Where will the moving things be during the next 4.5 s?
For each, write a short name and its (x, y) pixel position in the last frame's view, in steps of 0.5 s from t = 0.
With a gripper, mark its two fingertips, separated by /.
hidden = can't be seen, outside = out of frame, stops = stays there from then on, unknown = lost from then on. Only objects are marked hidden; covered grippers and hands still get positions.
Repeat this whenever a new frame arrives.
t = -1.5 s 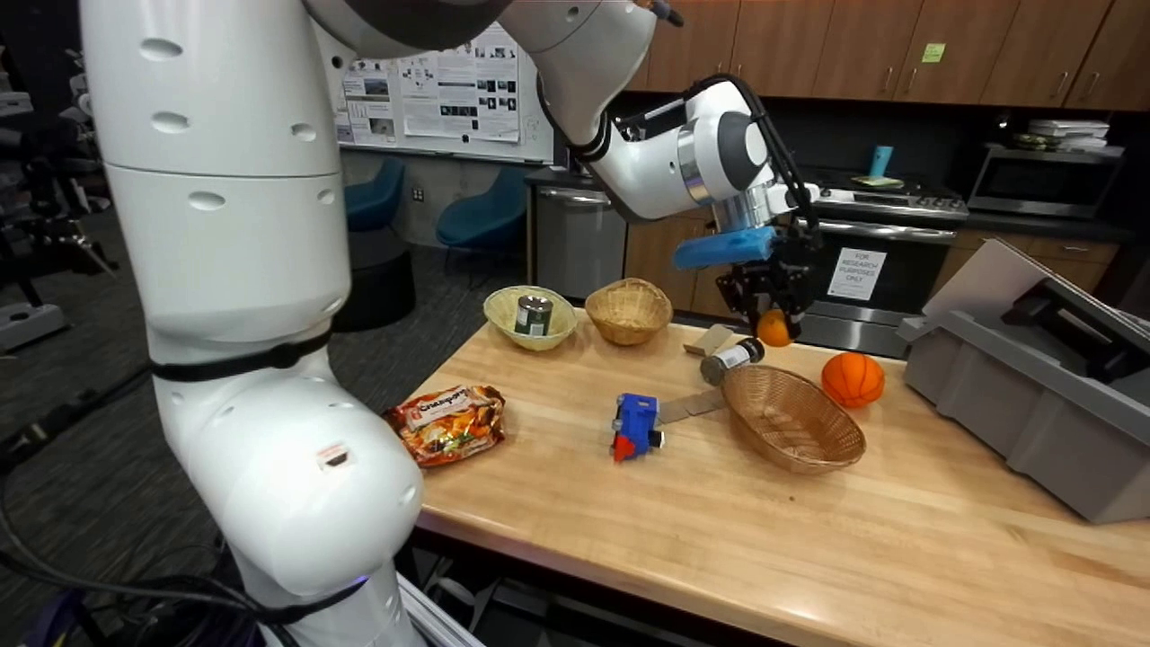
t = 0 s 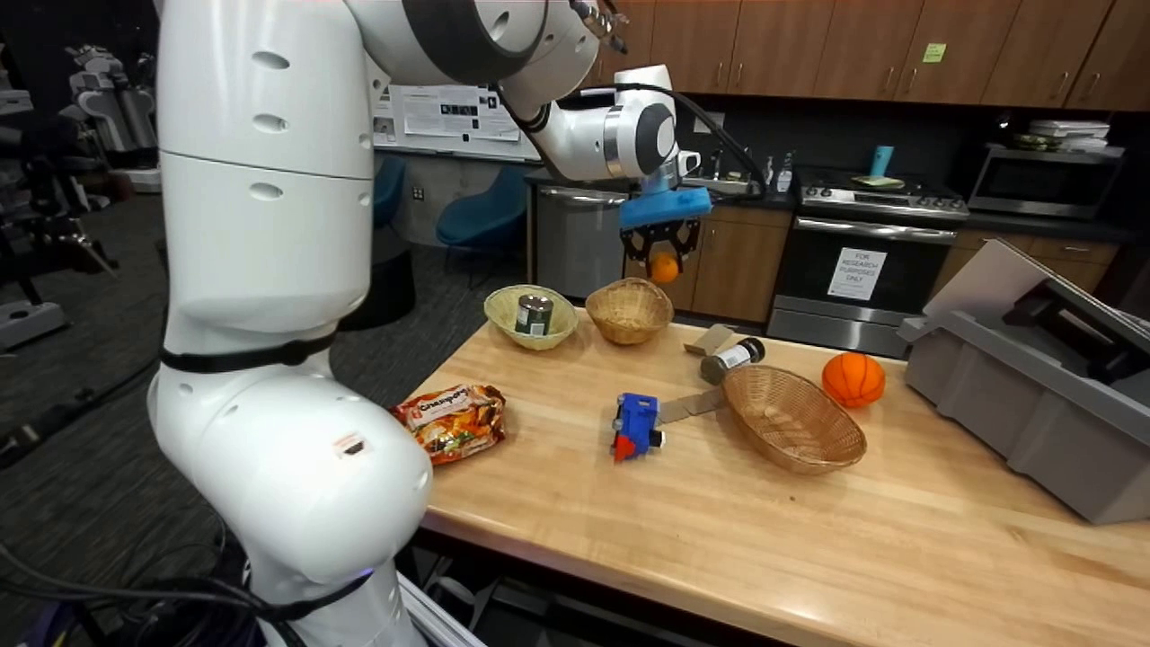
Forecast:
small orange fruit: (663, 268) (653, 269) (655, 266) (645, 280) (640, 304) (652, 310) (664, 317) stops
round brown wicker basket: (629, 311) (629, 311) (629, 311) (629, 311) (629, 313) (639, 313) (650, 313) stops
gripper: (679, 270)/(651, 275) (667, 274)/(640, 278) (673, 265)/(646, 269) (659, 283)/(632, 288) (653, 308)/(628, 312) (658, 319)/(633, 324) (691, 304)/(649, 313) (718, 284)/(674, 293) (737, 268)/(689, 275) (730, 287)/(682, 290)

